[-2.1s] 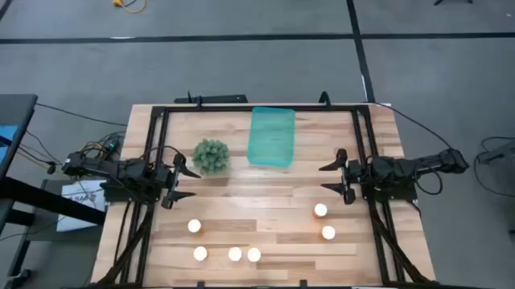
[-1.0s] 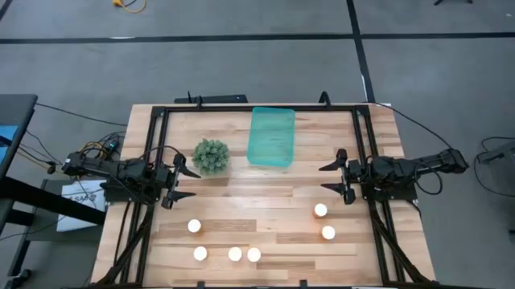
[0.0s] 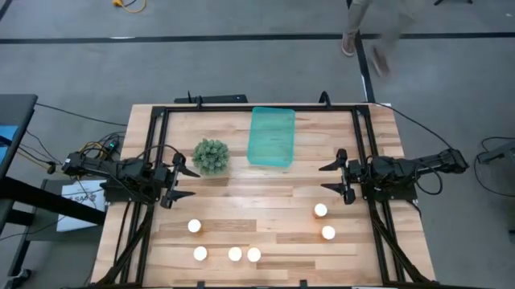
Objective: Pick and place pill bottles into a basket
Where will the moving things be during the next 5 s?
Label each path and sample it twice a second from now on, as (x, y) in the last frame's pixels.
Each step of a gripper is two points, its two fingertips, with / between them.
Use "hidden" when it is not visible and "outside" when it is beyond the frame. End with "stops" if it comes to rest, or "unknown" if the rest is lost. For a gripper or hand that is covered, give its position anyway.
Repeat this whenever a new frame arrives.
orange pill bottle with white cap: (196, 227) (196, 227) (196, 227) (196, 227) (196, 228) (197, 227) (204, 223) (207, 224) (209, 226) stops
robot's left gripper: (200, 177)/(196, 193) (202, 171)/(200, 186) (202, 182)/(200, 197) (198, 203)/(195, 217) (193, 214)/(191, 228) (195, 221)/(193, 235) (198, 215)/(197, 229) (206, 216)/(212, 224) (204, 222)/(213, 228) (206, 224)/(215, 230) (207, 228)/(216, 234)

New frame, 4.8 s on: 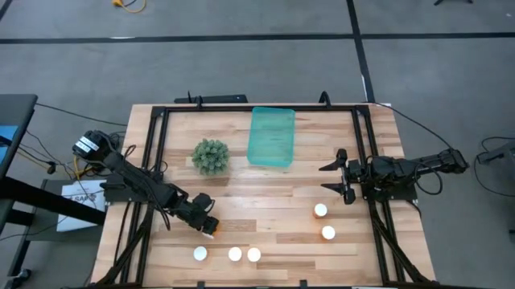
orange pill bottle with white cap: (212, 229) (211, 230) (212, 227) (221, 217) (241, 188) (257, 160) (273, 148) (272, 137) (261, 138) (265, 142) (267, 144)
robot's left gripper: (206, 225)/(215, 230) (209, 226)/(218, 233) (213, 220)/(218, 225) (225, 209)/(230, 215) (239, 180)/(243, 187) (258, 153)/(263, 158) (275, 142)/(279, 145) (273, 131)/(277, 132) (259, 135)/(264, 140) (268, 141)/(273, 148) (269, 138)/(274, 145)

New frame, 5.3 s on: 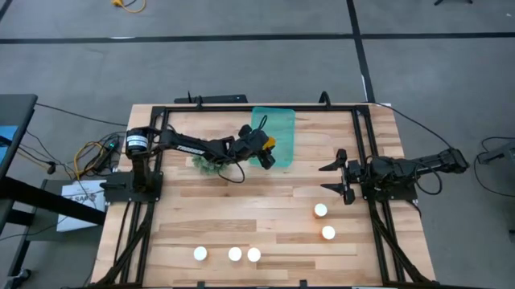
orange pill bottle with white cap: (268, 144) (264, 153) stops
orange pill bottle with white cap: (201, 254) (201, 254) (201, 254) (201, 254) (201, 254) (201, 254) (201, 254) (201, 254) (202, 254) (202, 252) (216, 230)
robot's left gripper: (268, 138)/(274, 145) (268, 138)/(275, 148) (265, 137)/(271, 150) (236, 167)/(240, 183) (205, 209)/(205, 226) (185, 230)/(184, 246) (189, 241)/(189, 260) (198, 247)/(198, 267) (204, 242)/(204, 261) (204, 245)/(205, 257) (217, 222)/(220, 234)

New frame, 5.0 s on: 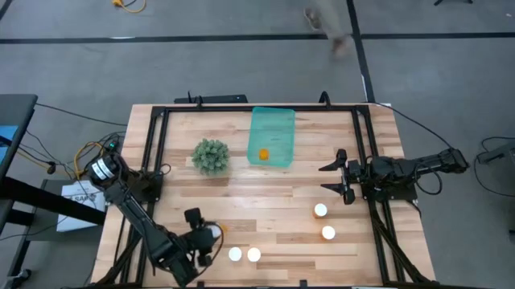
orange pill bottle with white cap: (216, 230) (234, 186) (238, 148) (258, 128) (261, 119) (257, 113) (258, 109) (262, 112) (264, 118) stops
robot's left gripper: (217, 222)/(220, 234) (232, 180)/(239, 190) (234, 143)/(243, 150) (262, 122)/(270, 131) (256, 114)/(263, 121) (251, 107)/(258, 114) (252, 106)/(259, 112) (257, 107)/(264, 113) (256, 107)/(263, 113) (255, 107)/(262, 114) (261, 112)/(266, 123)

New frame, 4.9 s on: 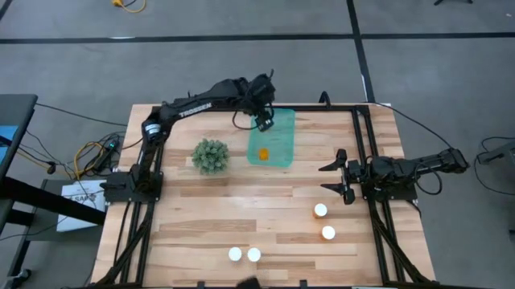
orange pill bottle with white cap: (236, 254) (236, 254) (236, 254) (236, 254) (236, 254) (236, 254) (238, 260) (241, 258) (241, 257) (239, 256) (245, 219)
robot's left gripper: (260, 107)/(266, 117) (259, 153)/(262, 168) (223, 211)/(225, 228) (198, 247)/(199, 263) (209, 251)/(209, 269) (226, 240)/(228, 258) (235, 251)/(234, 268) (241, 251)/(239, 269) (246, 247)/(245, 265) (244, 253)/(243, 264) (246, 218)/(248, 230)

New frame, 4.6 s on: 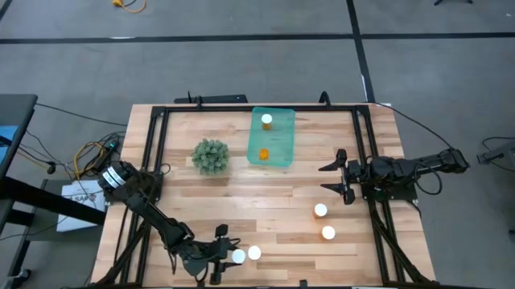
orange pill bottle with white cap: (239, 256) (246, 210) (254, 164) (260, 128) (260, 129) (259, 130) (259, 133) stops
robot's left gripper: (243, 253)/(242, 263) (249, 206)/(253, 217) (268, 148)/(272, 157) (262, 125)/(267, 132) (262, 128)/(268, 134) (257, 125)/(263, 131) (257, 126)/(265, 133) (264, 124)/(271, 134) (248, 189)/(248, 206) (226, 241)/(224, 258) (240, 243)/(239, 259)

